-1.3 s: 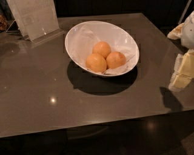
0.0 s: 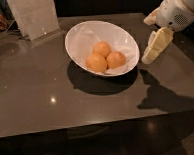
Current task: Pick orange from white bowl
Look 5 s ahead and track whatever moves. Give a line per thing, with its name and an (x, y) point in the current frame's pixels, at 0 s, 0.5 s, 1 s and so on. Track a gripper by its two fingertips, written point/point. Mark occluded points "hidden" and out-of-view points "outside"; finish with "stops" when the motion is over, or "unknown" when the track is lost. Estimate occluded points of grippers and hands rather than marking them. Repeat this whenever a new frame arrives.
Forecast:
robot gripper: (146, 61)/(145, 21) (138, 59)/(139, 22) (131, 57)/(132, 24) (125, 55)/(127, 26) (122, 54)/(125, 30) (119, 53)/(121, 34) (116, 56)/(119, 38) (115, 59)/(118, 42) (114, 63)/(118, 46) (113, 65)/(117, 49) (112, 67)/(116, 51)

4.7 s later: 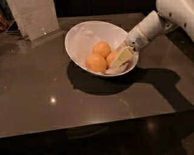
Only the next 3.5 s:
orange: (116, 60) (116, 60) (116, 61) (116, 61) (116, 60) (117, 59) (121, 49) (124, 41)
orange: (102, 50) (102, 50) (102, 50) (102, 50) (102, 50) (102, 51) (107, 52) (110, 54)
robot gripper: (113, 66)/(117, 50) (112, 67)/(116, 51) (112, 69)/(116, 53) (111, 71)/(116, 55) (111, 71)/(116, 55) (113, 68)/(118, 54) (117, 60)/(124, 42) (119, 53)/(127, 33)

